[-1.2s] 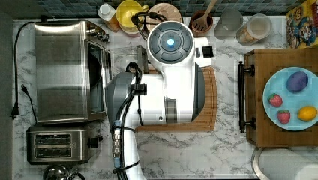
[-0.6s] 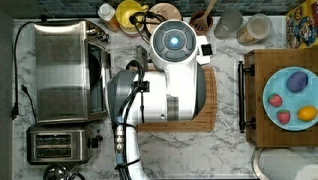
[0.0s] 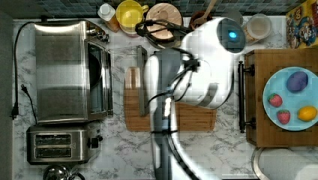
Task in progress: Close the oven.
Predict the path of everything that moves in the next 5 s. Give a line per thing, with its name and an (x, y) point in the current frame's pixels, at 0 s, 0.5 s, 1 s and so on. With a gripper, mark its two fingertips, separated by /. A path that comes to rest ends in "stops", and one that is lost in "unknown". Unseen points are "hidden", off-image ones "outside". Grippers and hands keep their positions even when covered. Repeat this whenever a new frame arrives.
glass toaster oven door: (129, 82) (129, 82) (129, 82) (129, 82) (129, 82) (129, 81) (128, 81) (127, 81) (125, 80) (119, 80) (109, 80)
gripper: (168, 64)/(163, 63) (178, 69)/(175, 68) (174, 73)/(170, 73) (167, 77)/(164, 77) (161, 88)/(157, 88) (157, 89)/(154, 89) (151, 86)/(148, 86) (151, 86)/(147, 86) (148, 86)/(145, 85) (136, 84)/(133, 85) (122, 80)/(117, 81)

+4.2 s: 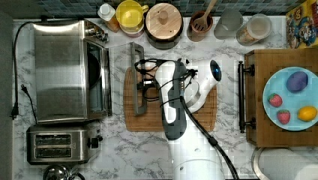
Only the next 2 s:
glass toaster oven door: (125, 80) (115, 80) (105, 80) (97, 80) (96, 80)
gripper: (145, 85)/(142, 85) (131, 83)/(127, 83) (111, 81)/(106, 83) (92, 89)/(88, 90) (83, 85)/(79, 86)

